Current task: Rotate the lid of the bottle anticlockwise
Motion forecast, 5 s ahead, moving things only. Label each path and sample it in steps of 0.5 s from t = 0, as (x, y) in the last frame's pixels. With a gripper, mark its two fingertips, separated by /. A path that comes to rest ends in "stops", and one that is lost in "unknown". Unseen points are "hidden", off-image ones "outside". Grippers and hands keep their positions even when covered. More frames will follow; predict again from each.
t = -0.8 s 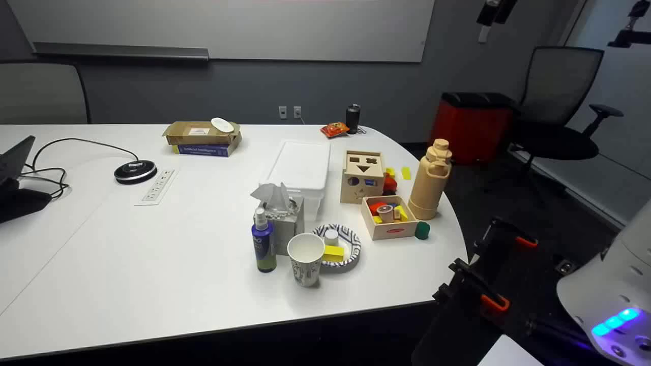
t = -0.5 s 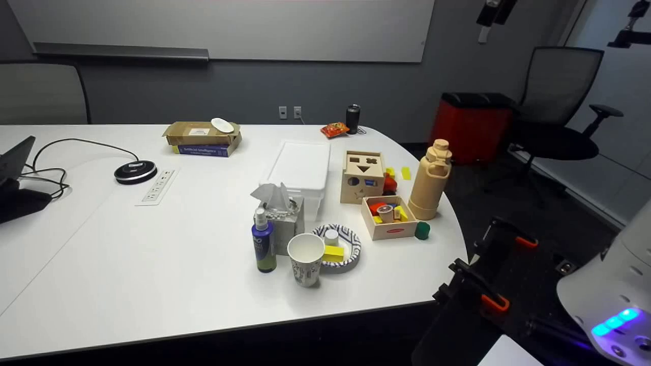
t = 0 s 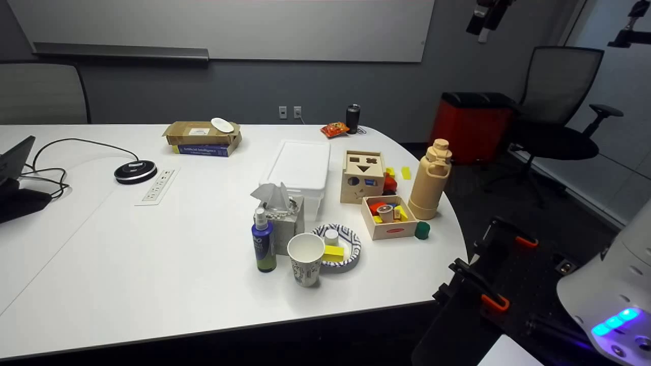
gripper: (488, 30)/(473, 34) (473, 67)/(453, 76) (478, 104)/(456, 111) (470, 126)/(448, 132) (460, 137)/(439, 144) (455, 140)/(435, 146) (447, 143)/(437, 147) (442, 143)/(432, 147) (438, 142)/(432, 146) (437, 142)/(434, 147) (433, 142)/(432, 147)

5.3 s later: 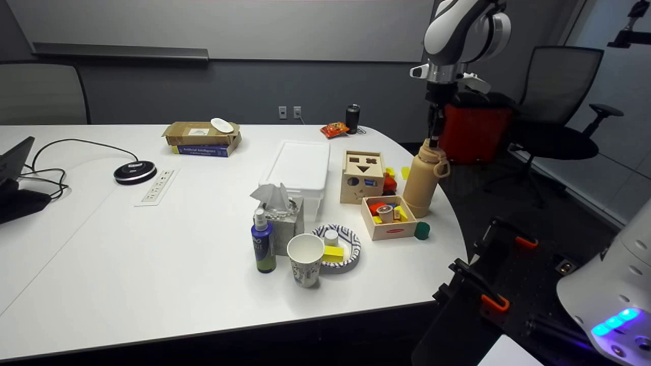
gripper: (431, 141)/(433, 147) (431, 141)/(436, 146) (428, 142)/(433, 147) (431, 141)/(431, 147) (435, 140)/(430, 145) (435, 140)/(426, 146) (439, 141)/(428, 146) (439, 141)/(428, 146) (443, 144)/(428, 149) (448, 145)/(423, 154) (448, 134)/(422, 141)

